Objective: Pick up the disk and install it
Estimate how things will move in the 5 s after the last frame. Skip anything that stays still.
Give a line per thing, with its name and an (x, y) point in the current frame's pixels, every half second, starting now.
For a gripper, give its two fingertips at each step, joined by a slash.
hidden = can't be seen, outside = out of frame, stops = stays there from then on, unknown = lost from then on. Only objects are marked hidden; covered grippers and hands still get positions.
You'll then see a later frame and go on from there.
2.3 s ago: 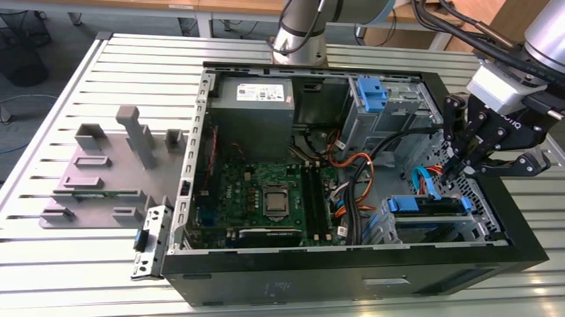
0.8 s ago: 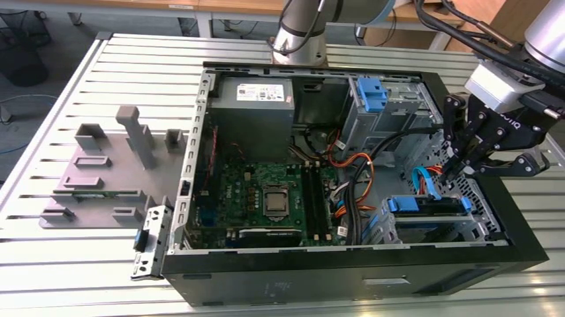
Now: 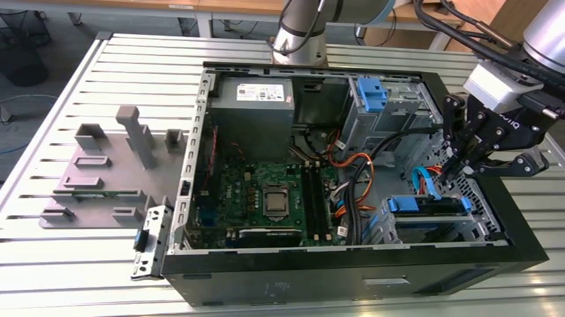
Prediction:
gripper: (449, 171)/(453, 175) (449, 171)/(452, 175) (449, 171)/(452, 175) (449, 171)/(452, 175) (449, 171)/(452, 175) (449, 171)/(452, 175) (449, 173)/(453, 177) (451, 176)/(454, 180) (452, 179)/(455, 184) stops

